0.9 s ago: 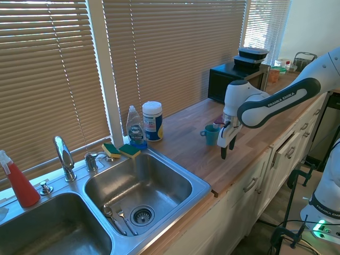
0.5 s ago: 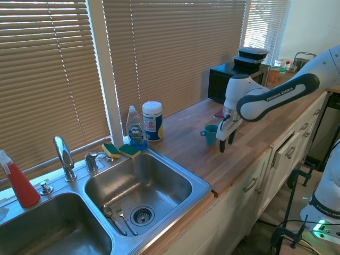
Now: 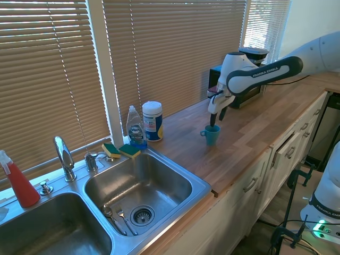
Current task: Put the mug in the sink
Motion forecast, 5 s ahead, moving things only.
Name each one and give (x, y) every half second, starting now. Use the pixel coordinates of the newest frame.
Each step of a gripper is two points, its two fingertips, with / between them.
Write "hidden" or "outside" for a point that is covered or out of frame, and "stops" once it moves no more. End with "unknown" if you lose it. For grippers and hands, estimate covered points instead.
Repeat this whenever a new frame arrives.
teal mug: (211, 135) (211, 135) (211, 135) (211, 135) (212, 135) (211, 134) (199, 135) (175, 152) (160, 170) (154, 189) (154, 195)
gripper: (221, 119)/(212, 125) (216, 126)/(208, 132) (215, 135)/(207, 142) (214, 137)/(208, 141) (212, 138)/(210, 140) (210, 139)/(210, 139) (197, 134)/(197, 134) (168, 155)/(168, 156) (148, 178)/(148, 178) (149, 194)/(149, 194) (149, 199)/(149, 199)

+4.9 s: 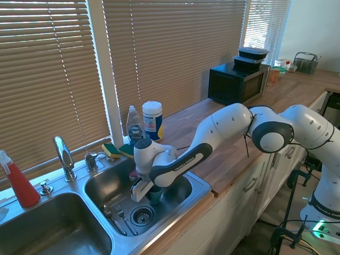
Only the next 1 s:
gripper: (150, 199)/(149, 199) (149, 198)/(147, 200) (148, 191)/(141, 198)

